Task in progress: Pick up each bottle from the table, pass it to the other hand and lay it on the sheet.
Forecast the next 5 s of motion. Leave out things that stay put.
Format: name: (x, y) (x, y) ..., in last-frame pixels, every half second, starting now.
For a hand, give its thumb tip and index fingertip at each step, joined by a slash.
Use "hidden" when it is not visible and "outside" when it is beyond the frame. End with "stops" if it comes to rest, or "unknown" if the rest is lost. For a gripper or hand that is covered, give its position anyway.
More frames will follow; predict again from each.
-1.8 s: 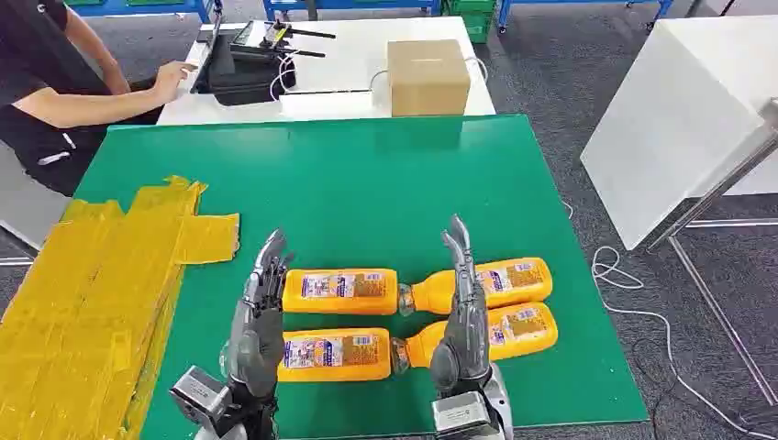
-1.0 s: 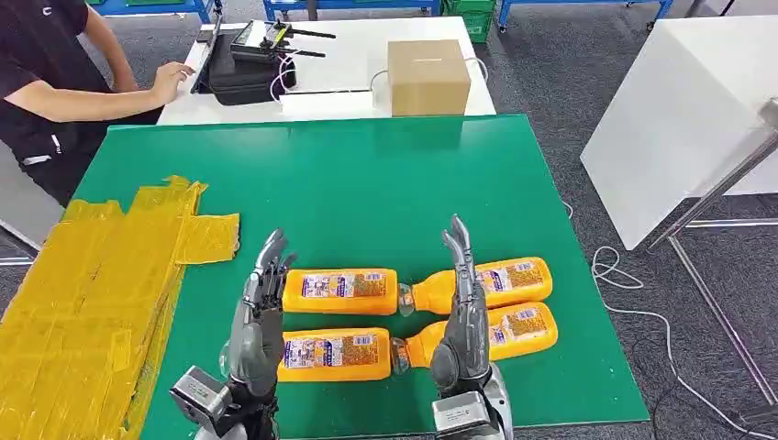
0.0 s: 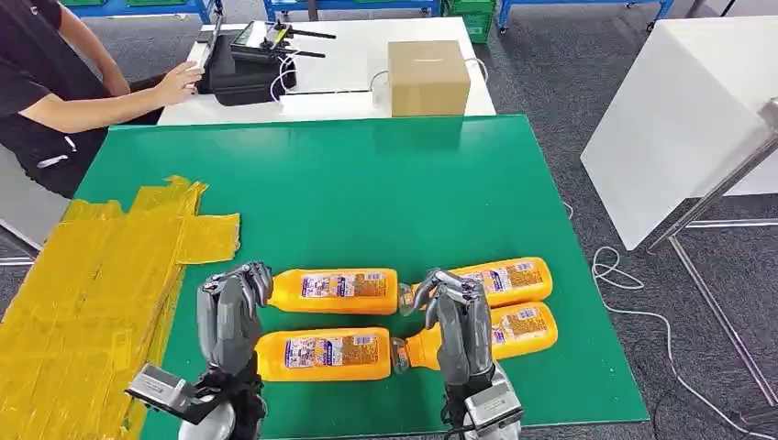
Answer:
orange detergent bottle: (311, 355) (311, 355) (311, 355) (311, 355) (311, 353) (311, 351) (320, 359) (320, 359) (317, 346) (316, 340) (297, 340)
left robot hand: (232, 283)/(263, 289) (205, 282)/(237, 235) (194, 282)/(221, 212) (187, 297)/(215, 214) (179, 306)/(213, 216) (175, 306)/(210, 216) (162, 308)/(201, 218) (158, 308)/(197, 218) (160, 296)/(200, 210) (163, 290)/(203, 209) (81, 311)/(85, 260)
right robot hand: (442, 298)/(415, 299) (396, 333)/(404, 256) (355, 356)/(375, 253) (331, 380)/(331, 291) (324, 396)/(308, 321) (321, 399)/(305, 327) (328, 384)/(320, 312) (328, 384)/(319, 311) (330, 368)/(320, 312) (331, 361)/(321, 311) (326, 368)/(316, 314)
human hand on the left: (186, 68)/(202, 69) (177, 69)/(189, 74) (157, 73)/(168, 80) (118, 97)/(127, 105) (130, 112)/(140, 115) (153, 115)/(164, 113) (143, 107)/(153, 115) (152, 122)/(163, 122) outside (130, 102)/(140, 109) (163, 103)/(173, 107)

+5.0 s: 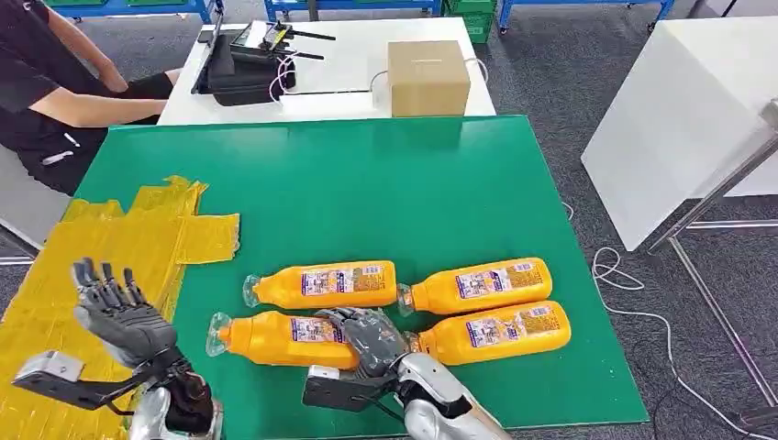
orange detergent bottle: (297, 340) (302, 330) (308, 319) (315, 301) (293, 309) (259, 327) (247, 333) (244, 327) (199, 309) (168, 304) (170, 311)
left robot hand: (81, 311)/(85, 260) (122, 301)/(117, 268) (168, 301)/(159, 277) (239, 339)/(245, 287) (266, 354)/(280, 284) (261, 351)/(276, 283) (258, 346)/(267, 297) (258, 339)/(263, 297) (231, 325)/(220, 273) (210, 320)/(198, 261) (202, 327)/(203, 270)
right robot hand: (326, 368)/(316, 314) (331, 366)/(325, 304) (334, 360)/(333, 293) (333, 342)/(336, 277) (318, 348)/(315, 285) (299, 365)/(286, 304) (292, 368)/(274, 309) (295, 365)/(283, 299) (339, 331)/(348, 252) (372, 306)/(388, 219) (372, 292)/(387, 213)

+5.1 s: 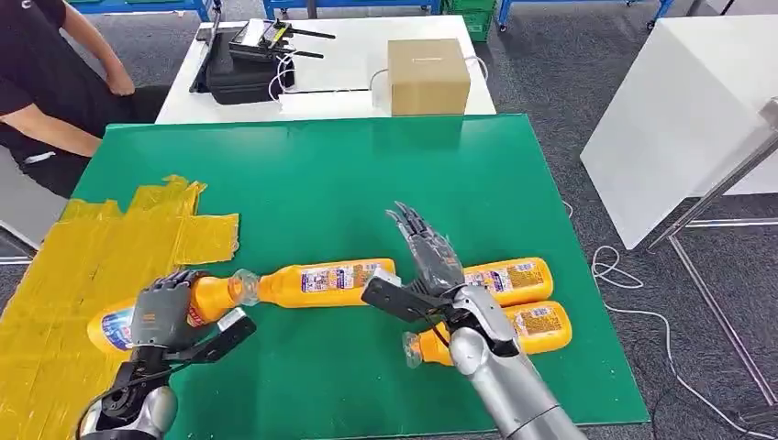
orange detergent bottle: (170, 312) (146, 290) (150, 286) stops
orange detergent bottle: (323, 282) (323, 282) (323, 282) (323, 284) (323, 292) (323, 294) (307, 274) (307, 260) (259, 275) (231, 298) (211, 320)
left robot hand: (201, 328)/(204, 272) (184, 296)/(177, 247) (191, 285)/(177, 235) (200, 275)/(191, 232) (210, 266)/(205, 223) (215, 259)/(215, 216) (191, 292)/(188, 232) (185, 324)/(191, 268) (224, 339)/(220, 287) (231, 345)/(228, 295) (227, 349)/(231, 303)
right robot hand: (372, 289)/(387, 212) (354, 290)/(361, 226) (336, 293)/(341, 237) (336, 297)/(341, 243) (343, 306)/(351, 258) (348, 310)/(359, 267) (342, 300)/(350, 251) (347, 301)/(353, 238) (313, 321)/(312, 253) (289, 341)/(285, 273) (271, 360)/(264, 292)
human hand on the right: (134, 88)/(125, 95) (121, 85)/(114, 92) (113, 83)/(106, 89) (128, 86)/(120, 94) (135, 92)/(127, 100) (139, 94)/(130, 102) (131, 88)/(124, 95) (120, 84)/(113, 92) (122, 85)/(114, 92) (126, 86)/(119, 94) (131, 88)/(123, 96)

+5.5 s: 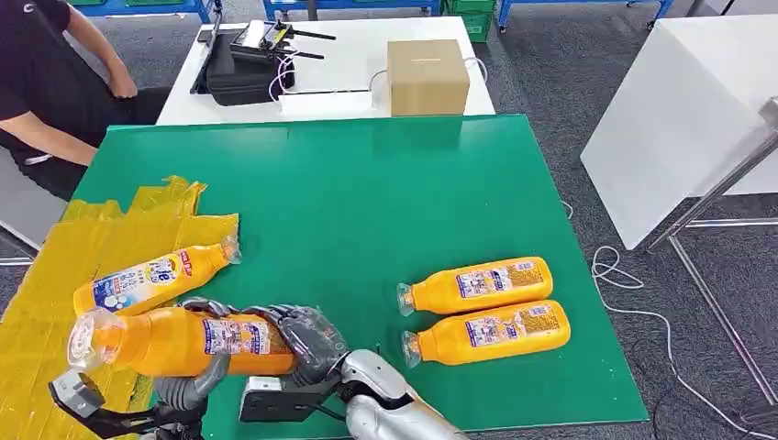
orange detergent bottle: (191, 343) (164, 311) (148, 332) (162, 344) (169, 331) (171, 326) (170, 327) (171, 333) (171, 340) (171, 345) (171, 347)
left robot hand: (224, 352)/(233, 310) (188, 339)/(173, 275) (175, 358)/(169, 294) (182, 367)/(177, 300) (176, 370)/(171, 298) (160, 373)/(160, 296) (136, 378)/(148, 294) (131, 379)/(147, 296) (130, 378)/(148, 296) (132, 371)/(150, 291) (132, 365)/(151, 285)
right robot hand: (253, 379)/(243, 311) (272, 352)/(286, 266) (317, 326)/(326, 252) (355, 345)/(361, 275) (393, 371)/(396, 295) (445, 388)/(441, 310) (507, 400)/(494, 323) (519, 389)/(511, 314) (523, 379)/(522, 306) (520, 362)/(523, 296) (513, 348)/(513, 286)
human hand on the left: outside outside outside outside outside outside outside outside outside (97, 150)/(100, 160) (96, 179)/(105, 194)

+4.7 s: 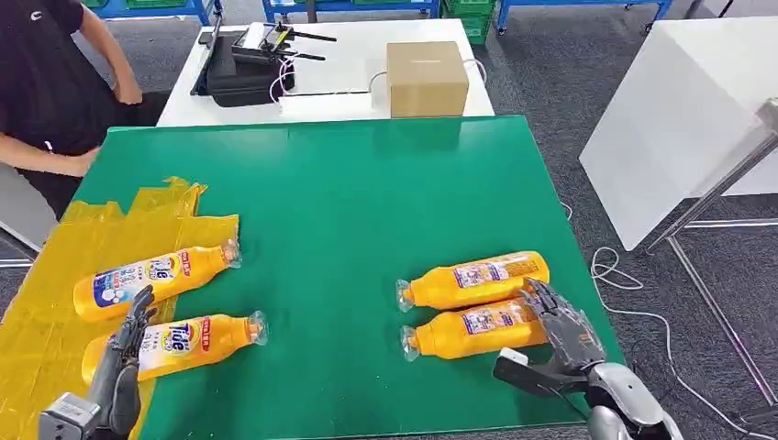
orange detergent bottle: (153, 278) (152, 281) (164, 267) (168, 138) (161, 100) stops
orange detergent bottle: (171, 346) (170, 348) (172, 349) (174, 351) (171, 353) (168, 353) (127, 360) (7, 396) hidden (62, 106) (105, 107)
orange detergent bottle: (485, 328) (481, 323) (483, 326) (483, 323) (456, 337) (446, 332) (414, 300) (350, 284) (314, 295) (286, 309) (283, 308)
orange detergent bottle: (477, 281) (469, 275) stops
left robot hand: (132, 367)/(151, 287) (132, 363)/(151, 284) (135, 358)/(153, 280) (137, 352)/(157, 276) (148, 373)/(167, 302) (189, 378)/(183, 304) (251, 362)/(240, 283) (286, 358)/(276, 275) (301, 356)/(283, 271) (313, 355)/(291, 260) (312, 355)/(286, 264)
right robot hand: (517, 354)/(520, 292) (511, 344)/(508, 282) (515, 344)/(509, 291) (513, 341)/(507, 292) (490, 368)/(483, 311) (475, 369)/(475, 309) (432, 341)/(446, 283) (373, 331)/(383, 269) (346, 341)/(351, 278) (321, 356)/(324, 292) (313, 362)/(317, 294)
human hand on the left: (97, 150)/(100, 160) (95, 198)/(109, 216) (138, 231)/(141, 260) (158, 149)/(180, 161) (149, 121)/(177, 131) (157, 225)/(163, 242) (142, 325)/(120, 348) outside outside (61, 128)/(80, 144) (105, 120)/(120, 137)
human hand on the right: (141, 95)/(132, 105) (125, 95)/(117, 103) (120, 99)/(111, 107) (123, 106)/(114, 114) (123, 99)/(115, 108) (119, 97)/(109, 105) (117, 98)/(106, 108) (125, 98)/(115, 106) (135, 96)/(125, 104) stops

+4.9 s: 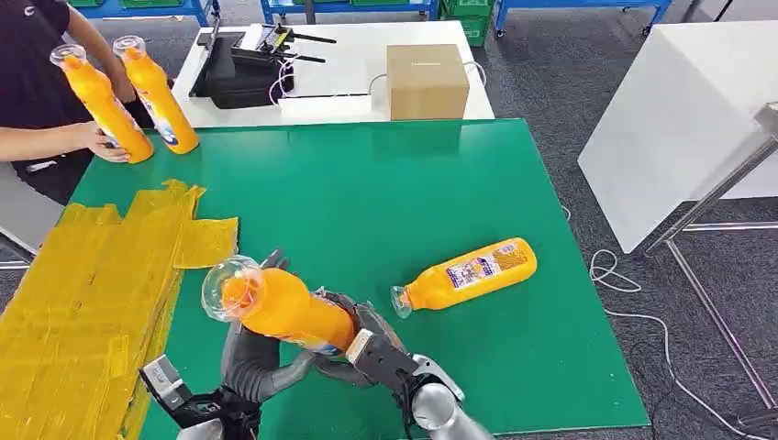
orange detergent bottle: (283, 308) (280, 312) (278, 316) (280, 319) (270, 323) (190, 310) (154, 306) (160, 299) (167, 292) (169, 299) (171, 310)
left robot hand: (314, 355)/(288, 259) (305, 353)/(279, 285) (301, 352)/(273, 298) (302, 356)/(274, 301) (289, 350)/(246, 295) (207, 335)/(174, 286) (185, 316)/(186, 270) (189, 317)/(190, 263) (194, 318)/(195, 255) (209, 315)/(207, 251) (228, 312)/(221, 246)
right robot hand: (316, 360)/(317, 292) (302, 372)/(316, 306) (292, 380)/(318, 318) (290, 386)/(320, 327) (317, 388)/(321, 305) (412, 328)/(410, 259) (449, 298)/(458, 224) (472, 294)/(474, 234) (496, 290)/(490, 245) (486, 290)/(481, 245) (467, 291)/(465, 243)
human hand on the left: (102, 124)/(117, 142) (118, 103)/(131, 115) outside outside outside outside outside outside outside outside outside

